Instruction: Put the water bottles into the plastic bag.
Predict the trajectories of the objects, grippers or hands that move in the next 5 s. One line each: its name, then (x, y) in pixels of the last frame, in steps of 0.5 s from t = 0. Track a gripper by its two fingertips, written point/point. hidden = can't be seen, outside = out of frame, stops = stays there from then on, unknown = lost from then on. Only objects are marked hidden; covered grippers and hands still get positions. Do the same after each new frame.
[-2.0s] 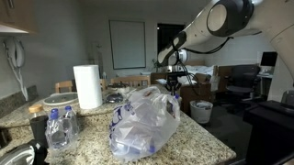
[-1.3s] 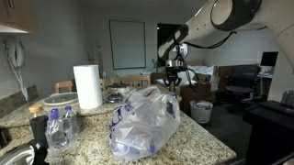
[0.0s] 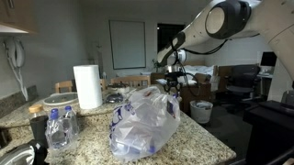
water bottle with red and blue label: (172, 108) (172, 102) (173, 96) (174, 87) (171, 83) (156, 99) (145, 117) (142, 132) stops
gripper: (177, 97)/(170, 97) (175, 97)/(171, 97) (174, 90)/(170, 90) (181, 70)/(176, 69) (176, 65)/(170, 64) (158, 78)/(153, 77) (151, 97)/(144, 97) (155, 85)/(141, 83) (167, 69)/(154, 65) (162, 88)/(150, 86) (157, 93)/(145, 92)

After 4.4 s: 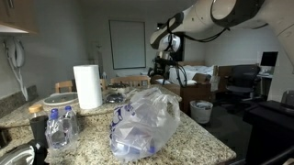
water bottle with dark blue label: hidden hidden hidden hidden hidden (150, 102) (160, 87) (172, 73) (169, 81) (149, 92) (136, 103)
gripper: (163, 85)/(151, 83) (157, 92)/(146, 92) (154, 96)/(143, 96) (153, 99)/(145, 100) (152, 101)/(148, 101) (152, 98)/(148, 99) (161, 76)/(157, 77) (179, 59)/(174, 58) (174, 68)/(169, 66) (151, 81)/(146, 79) (140, 89)/(135, 87)

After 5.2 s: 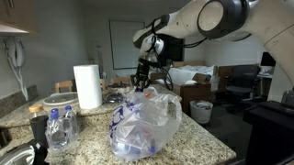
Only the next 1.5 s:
water bottle with dark blue label: (135, 108) (131, 125) (130, 127) (130, 128)
gripper: (141, 94)/(136, 93) (145, 94)/(135, 92) (152, 73)/(139, 68) (178, 74)/(165, 72)

